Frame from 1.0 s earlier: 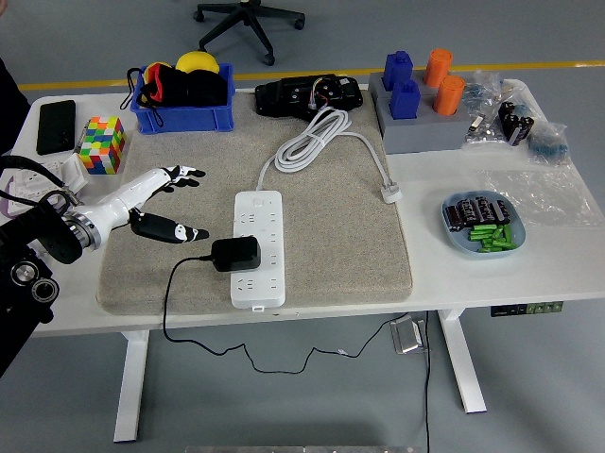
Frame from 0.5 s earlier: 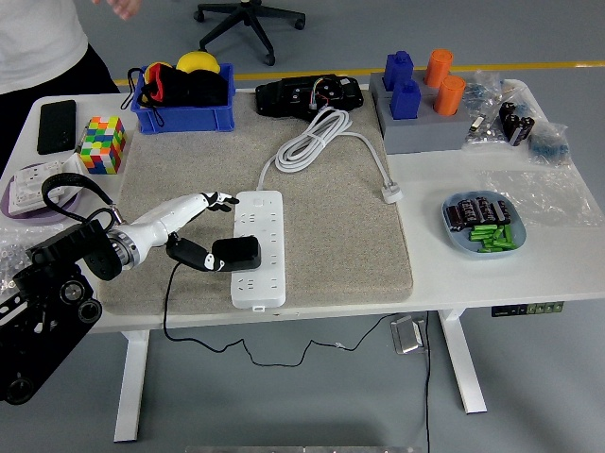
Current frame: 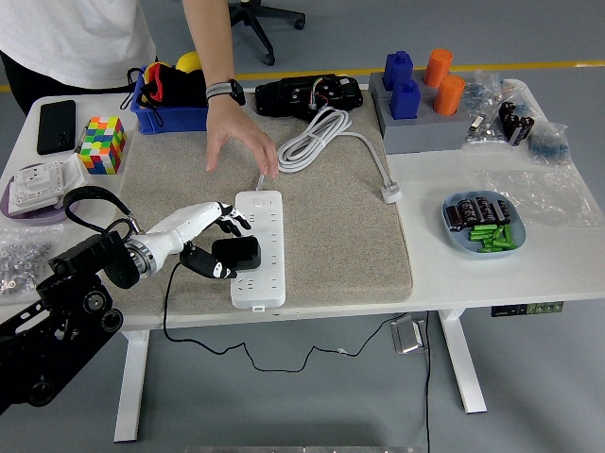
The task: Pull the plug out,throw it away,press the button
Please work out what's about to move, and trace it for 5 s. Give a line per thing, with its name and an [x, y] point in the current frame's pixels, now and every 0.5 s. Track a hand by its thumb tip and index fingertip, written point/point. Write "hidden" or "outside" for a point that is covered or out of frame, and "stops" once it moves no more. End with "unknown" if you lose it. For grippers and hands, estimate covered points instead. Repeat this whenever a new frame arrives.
black power adapter plug: [235, 254] [237, 256] [232, 242] [205, 219] [181, 217] [178, 229] [174, 230] [174, 230] hidden hidden hidden
white and black robot hand: [235, 275]/[250, 227] [246, 275]/[258, 236] [242, 259]/[249, 220] [216, 234]/[218, 197] [193, 226]/[196, 185] [194, 223]/[204, 173] [210, 210]/[221, 169] [233, 199]/[249, 188] [242, 199]/[257, 196] [245, 203]/[259, 202] [246, 202]/[260, 202]
human hand: [210, 170]/[264, 174] [234, 205]/[280, 210] [234, 202]/[280, 210] [236, 198]/[282, 206] [239, 193]/[286, 202] stops

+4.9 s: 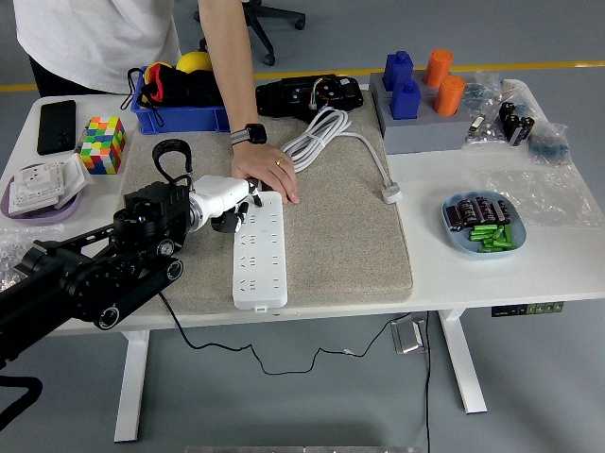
white and black robot hand: [246, 205]/[260, 205] [245, 193]/[260, 190] [208, 160]/[226, 156] [138, 161]/[140, 133] [93, 162]/[83, 120] [87, 161]/[77, 119] stops
human hand: [237, 193]/[285, 202] [238, 193]/[285, 202] [188, 114]/[212, 123] outside outside outside outside outside outside outside outside

